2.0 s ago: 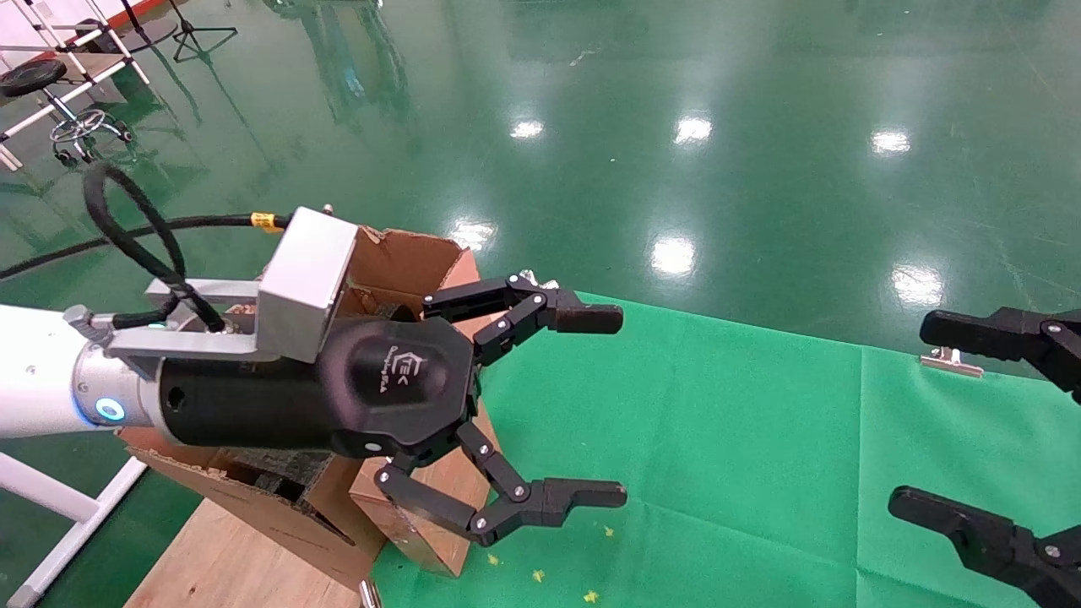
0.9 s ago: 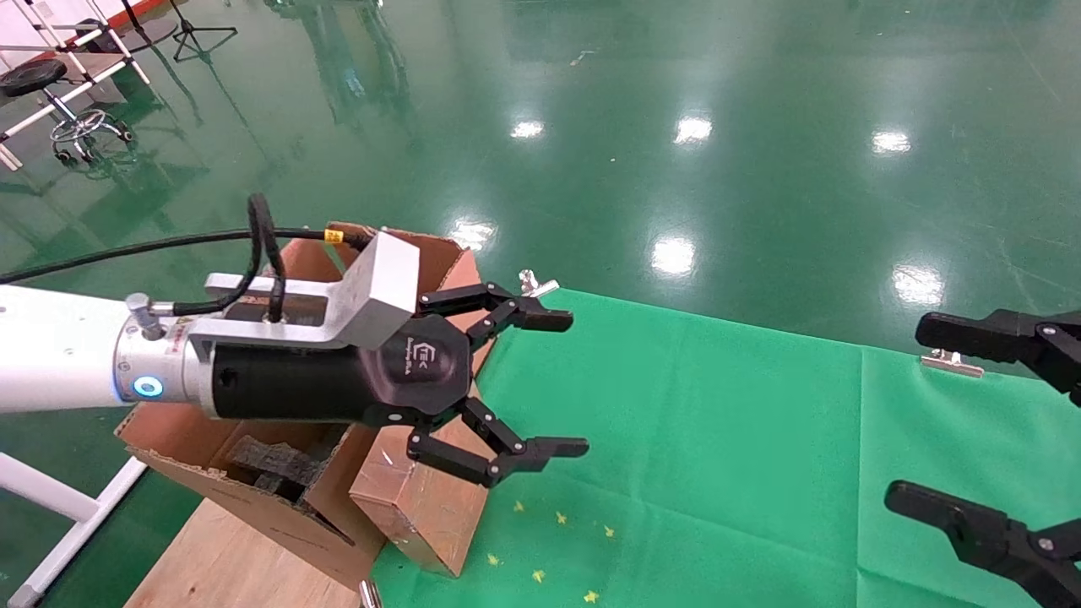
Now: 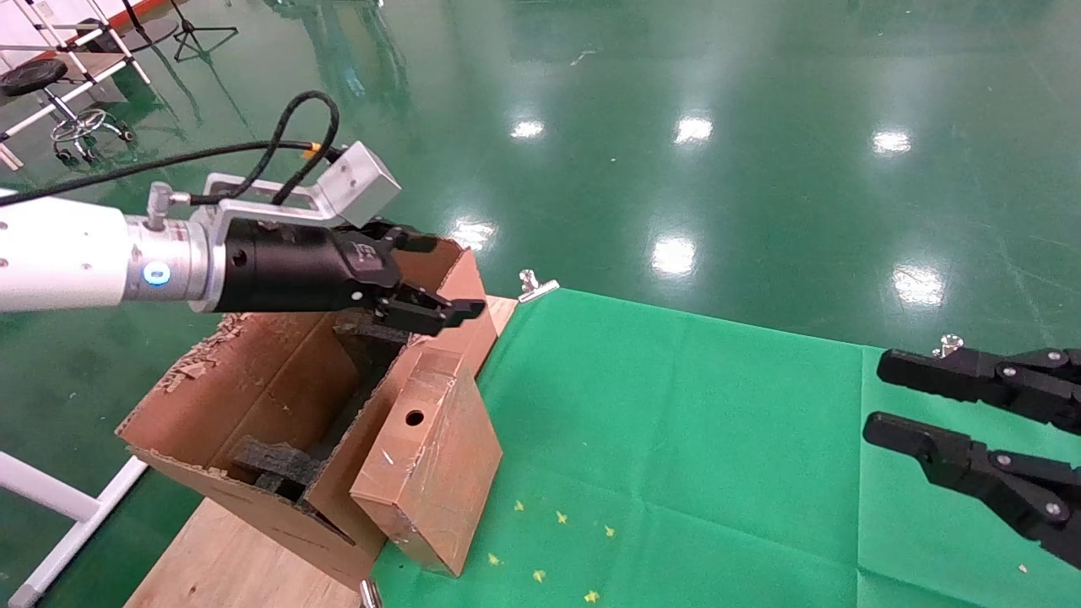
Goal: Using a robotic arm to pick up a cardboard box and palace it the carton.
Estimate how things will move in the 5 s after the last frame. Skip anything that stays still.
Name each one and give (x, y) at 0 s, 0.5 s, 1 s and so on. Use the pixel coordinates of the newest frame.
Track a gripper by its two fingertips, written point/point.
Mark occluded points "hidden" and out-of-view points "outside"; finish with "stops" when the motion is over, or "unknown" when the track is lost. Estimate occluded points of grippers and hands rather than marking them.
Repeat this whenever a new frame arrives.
small brown cardboard box: (427, 463) (427, 463) (427, 463) (427, 463) (425, 462) (420, 461) (369, 425) (307, 379) (245, 333) (250, 341) (272, 361)
robot's left gripper: (468, 327)/(437, 271) (445, 374)/(402, 337) (448, 425)/(406, 387) (440, 451)/(401, 408) (440, 449)/(403, 408) (441, 434)/(414, 404) (420, 286)/(408, 273) (268, 195)/(259, 186) (233, 279)/(224, 271) (252, 294)/(243, 288) (279, 319)/(271, 313)
robot's right gripper: (1033, 491)/(1049, 418) (1031, 460)/(1035, 441) (1031, 455)/(1033, 446) (1032, 455)/(1034, 446) (1031, 465)/(1037, 436) (1038, 504)/(1058, 409) (1061, 549)/outside (1073, 566)/outside stops

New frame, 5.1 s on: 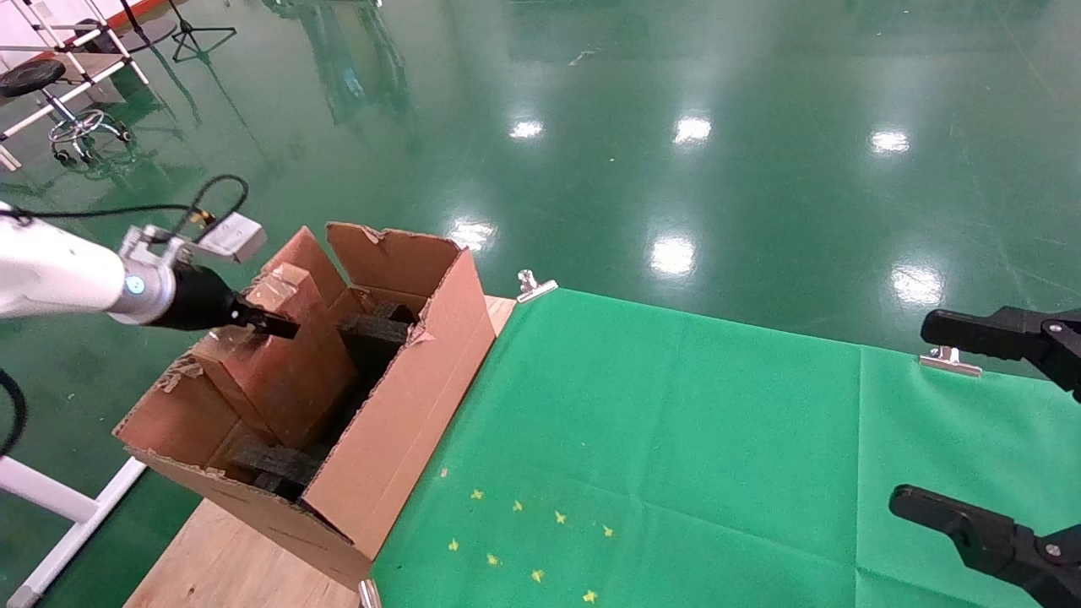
small brown cardboard box: (275, 363) (285, 387) (289, 393) (301, 394) (317, 403) (324, 418) (326, 422) (326, 422) hidden hidden hidden
robot's left gripper: (281, 324)/(272, 318) (291, 365)/(282, 359) (296, 370)/(287, 365) (293, 341)/(277, 333) (319, 296)/(287, 278) (338, 263)/(298, 236) (404, 264)/(367, 229) (482, 281)/(453, 233) (548, 331)/(529, 257) (590, 454)/(590, 325) (593, 537)/(606, 372)

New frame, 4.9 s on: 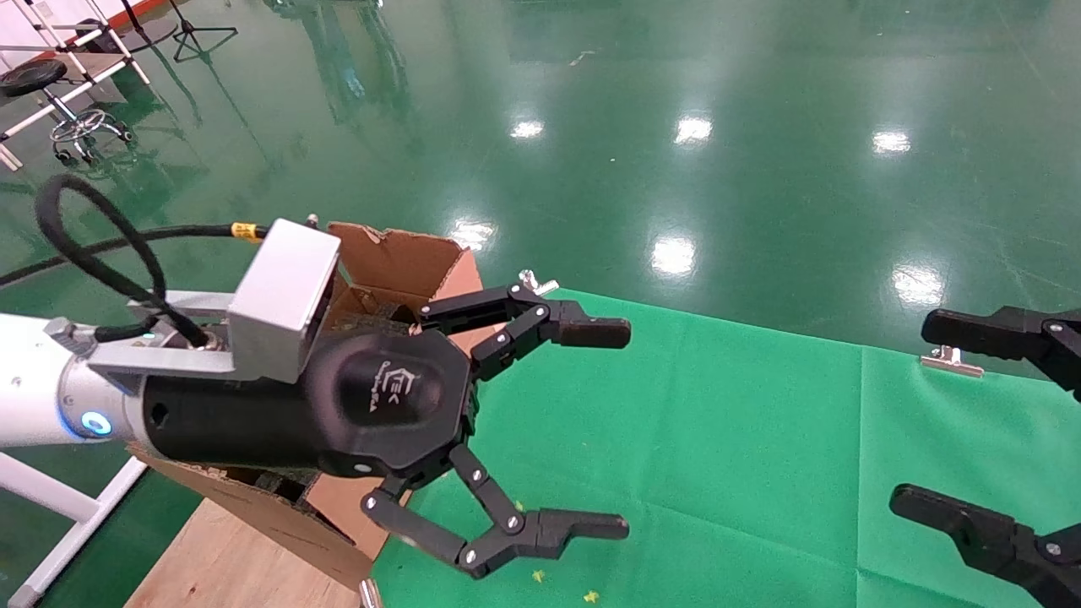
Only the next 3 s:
robot's left gripper: (593, 538)/(606, 372) (593, 518)/(603, 361) (593, 511)/(602, 357) stops

